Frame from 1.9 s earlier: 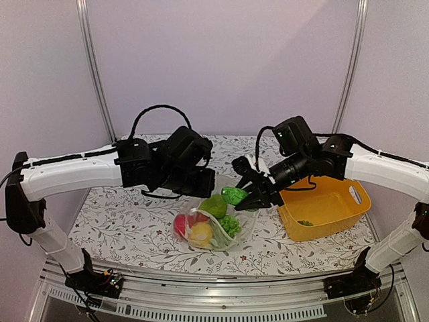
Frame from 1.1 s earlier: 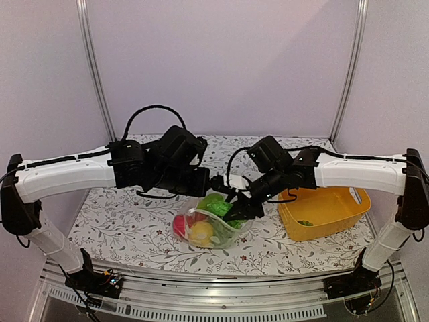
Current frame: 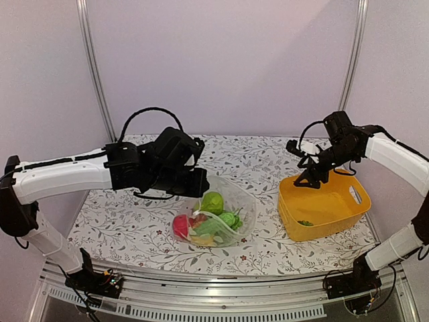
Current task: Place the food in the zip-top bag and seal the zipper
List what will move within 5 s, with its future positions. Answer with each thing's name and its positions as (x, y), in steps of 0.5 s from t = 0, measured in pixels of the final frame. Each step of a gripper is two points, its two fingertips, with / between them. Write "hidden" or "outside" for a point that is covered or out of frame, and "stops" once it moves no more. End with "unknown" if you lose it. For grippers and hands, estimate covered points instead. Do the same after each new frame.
clear zip-top bag: (217, 213) (217, 214) (218, 215) (218, 215) (219, 215) (219, 215) (219, 216) (220, 216) (224, 216) (228, 217) (236, 215)
green toy cucumber: (214, 224) (215, 225) (216, 226) (216, 227) (217, 228) (217, 229) (217, 230) (218, 231) (222, 231) (226, 230) (234, 230)
orange toy carrot with green leaves: (324, 227) (324, 226) (323, 226) hidden (286, 197) (286, 190) (287, 188) (287, 188) (283, 172) (279, 157) (273, 153)
yellow plastic bin: (323, 205) (323, 205) (322, 205) (308, 189) (299, 181) (299, 184) stops
red toy apple: (183, 225) (183, 226) (184, 226) (184, 226) (184, 226) (184, 226) (184, 226) (184, 226) (187, 222) (190, 219) (200, 214)
yellow toy lemon: (202, 235) (202, 235) (202, 236) (203, 236) (203, 237) (203, 237) (203, 236) (203, 235) (206, 232) (209, 229) (218, 225)
green toy pear: (211, 203) (211, 204) (212, 204) (212, 204) (212, 205) (212, 205) (212, 205) (213, 205) (217, 204) (222, 203) (231, 203)
green toy grapes: (232, 222) (232, 223) (233, 223) (233, 223) (233, 223) (233, 223) (233, 223) (233, 223) (236, 224) (239, 224) (247, 223)
robot's left gripper: (206, 187)/(208, 187) (208, 188)/(210, 189) (208, 191)/(210, 191) (209, 191)/(212, 191) (211, 191)/(213, 192) (211, 192)/(214, 192) (211, 191)/(214, 192) (213, 194)/(216, 194) (214, 192)/(216, 192) (220, 189)/(222, 190) (241, 182)/(244, 183)
robot's right gripper: (295, 184)/(299, 167) (306, 176)/(309, 161) (306, 180)/(307, 175) (305, 155)/(305, 155) (298, 151)/(299, 149) (292, 154)/(296, 143) (287, 190)/(291, 180) (281, 198)/(285, 191) (288, 175)/(292, 169) (283, 162)/(283, 154) (274, 162)/(265, 150)

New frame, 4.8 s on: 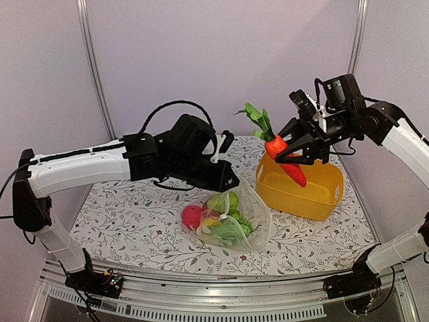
clear zip-top bag: (231, 217) (241, 215) (247, 215) (247, 215) (248, 215) (249, 214) (251, 214) (253, 213) (252, 213) (252, 212) (243, 210)
green toy cucumber: (229, 230) (240, 231) (247, 231) (248, 231) (248, 230) (249, 229) (251, 227) (255, 225) (254, 224) (250, 223) (237, 219)
orange toy carrot with green leaves: (277, 147) (261, 175) (246, 199) (246, 200) (246, 201) (247, 201) (251, 203) (257, 207) (259, 206) (261, 209) (251, 208)
red toy apple: (192, 217) (209, 215) (219, 215) (219, 215) (219, 215) (220, 214) (221, 214) hidden hidden hidden hidden
yellow toy lemon: (211, 227) (225, 226) (233, 226) (233, 226) (234, 225) (234, 225) (233, 225) (232, 225) (231, 224) (229, 222) (223, 218)
green toy pear: (225, 203) (237, 206) (244, 209) (244, 210) (244, 210) (245, 210) hidden hidden hidden hidden hidden
green toy grapes: (241, 224) (254, 223) (263, 223) (264, 223) (265, 222) (266, 220) (267, 220) (268, 221) (267, 221) (265, 222) (255, 219)
robot's left gripper: (236, 184)/(239, 184) (238, 184)/(241, 184) (236, 182)/(239, 182) (227, 173)/(234, 174) (198, 190)/(208, 197) (219, 214)/(230, 228) (229, 214)/(230, 215) (229, 209)/(229, 209) (232, 205)/(232, 205) (228, 204)/(229, 204) (225, 202)/(225, 203)
robot's right gripper: (275, 158)/(269, 148) (255, 198)/(247, 189) (245, 210)/(240, 200) (245, 212)/(241, 201) (246, 211)/(242, 201) (246, 210)/(243, 200) (247, 211)/(244, 201) (255, 214)/(252, 204) (251, 217)/(249, 207) (248, 224)/(246, 215) (239, 208)/(241, 195)

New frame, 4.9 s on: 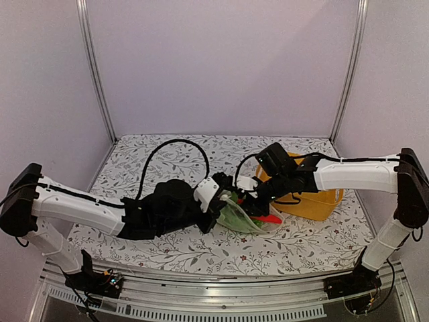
clear zip-top bag: (245, 211) (238, 209) (240, 209) (240, 201) (246, 204) (248, 206) (249, 208) (250, 209) (252, 206) (247, 209) (246, 210)
orange toy carrot with green leaves: (252, 209) (248, 205) (250, 203) (240, 200) (245, 205) (248, 207) (251, 207) (253, 208) (253, 203) (249, 207) (249, 207)
green toy pear: hidden hidden hidden (231, 195) (245, 200) (248, 201) (249, 202) (250, 202) (249, 201) (239, 203) (238, 204)
green toy grapes: (256, 220) (251, 216) (253, 215) (251, 211) (259, 214) (261, 216) (263, 217) (264, 217) (265, 213) (259, 219) (258, 220)
robot's left gripper: (226, 203)/(227, 204) (218, 199)/(219, 199) (216, 197)/(216, 198) (207, 190)/(217, 199) (217, 198)/(230, 210) (211, 208)/(222, 224) (218, 204)/(225, 215) (224, 206)/(228, 212) (226, 207)/(226, 207) (228, 201)/(228, 201) (230, 202)/(230, 202)
robot's right gripper: (236, 212)/(237, 203) (247, 215)/(247, 198) (256, 192)/(257, 177) (249, 178)/(249, 178) (247, 175)/(247, 175) (248, 176)/(248, 174) (251, 190)/(252, 188) (252, 192)/(253, 190) (255, 192)/(257, 186) (258, 198)/(258, 187) (248, 211)/(247, 202)

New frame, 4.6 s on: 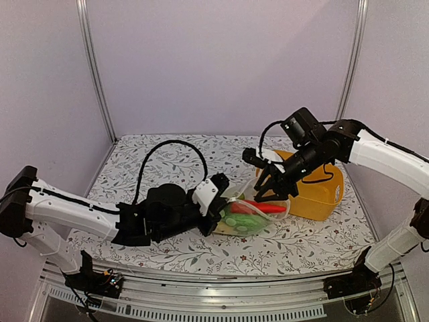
clear zip-top bag: (247, 209) (245, 210) (243, 211) (241, 213) (238, 218) (237, 219) (236, 219) (236, 219) (234, 220) (229, 220) (216, 218)
green toy cucumber: (243, 220) (244, 220) (245, 221) (245, 222) (244, 224) (243, 226) (242, 226) (241, 227) (237, 227) (232, 225) (222, 219)
orange toy carrot with green leaves: (249, 207) (249, 207) (249, 207) (248, 208) (246, 211) (246, 212) (244, 212) (243, 213) (239, 213) (233, 211) (221, 207)
red toy apple: hidden hidden hidden (205, 223) (200, 225) (199, 225) (198, 225) (197, 225) (196, 226) (194, 227) (185, 227)
yellow toy lemon: (225, 225) (224, 226) (224, 226) (222, 228) (219, 233) (218, 233) (217, 233) (216, 233) (213, 234) (211, 234) (205, 233)
green toy pear: (239, 203) (238, 204) (237, 205) (235, 205) (233, 206) (232, 207) (232, 207) (231, 207) (228, 208) (221, 208) hidden
green toy grapes: (259, 219) (257, 221) (256, 223) (253, 227) (250, 233) (248, 234) (248, 235) (247, 235) (244, 236) (242, 234) (236, 230)
robot's left gripper: (229, 201)/(229, 201) (231, 201)/(231, 201) (231, 196)/(235, 200) (235, 198)/(235, 198) (233, 196)/(233, 196) (233, 195)/(233, 195) (231, 196)/(231, 196) (228, 193)/(231, 197) (227, 198)/(227, 198) (209, 197)/(209, 197) (188, 196)/(188, 196)
robot's right gripper: (256, 201)/(256, 191) (245, 207)/(245, 203) (243, 205)/(243, 204) (244, 200)/(244, 197) (243, 188)/(241, 174) (233, 196)/(231, 185) (231, 195)/(230, 188) (230, 193)/(230, 191) (228, 195)/(228, 193) (233, 196)/(233, 195) (248, 199)/(248, 198)

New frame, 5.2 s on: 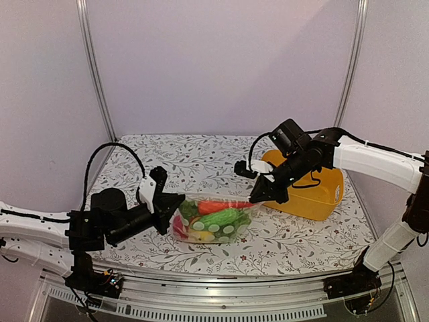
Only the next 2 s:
clear zip-top bag: (212, 217) (208, 214) (190, 190) (205, 199) (221, 209)
green toy cucumber: (218, 219) (213, 216) (192, 191) (214, 203) (236, 214)
orange toy carrot with green leaves: (217, 207) (213, 203) (200, 181) (218, 188) (237, 195)
red toy apple: (182, 227) (176, 222) (156, 190) (177, 206) (197, 222)
yellow toy lemon: (202, 233) (195, 228) (169, 199) (194, 211) (219, 224)
green toy grapes: (233, 229) (227, 226) (201, 209) (219, 214) (236, 220)
robot's left gripper: (184, 196)/(184, 196) (181, 194)/(181, 194) (185, 148)/(185, 148) (229, 197)/(231, 200) (239, 187)/(257, 215)
robot's right gripper: (253, 200)/(253, 198) (258, 205)/(258, 195) (264, 170)/(267, 156) (270, 175)/(275, 161) (288, 146)/(302, 129)

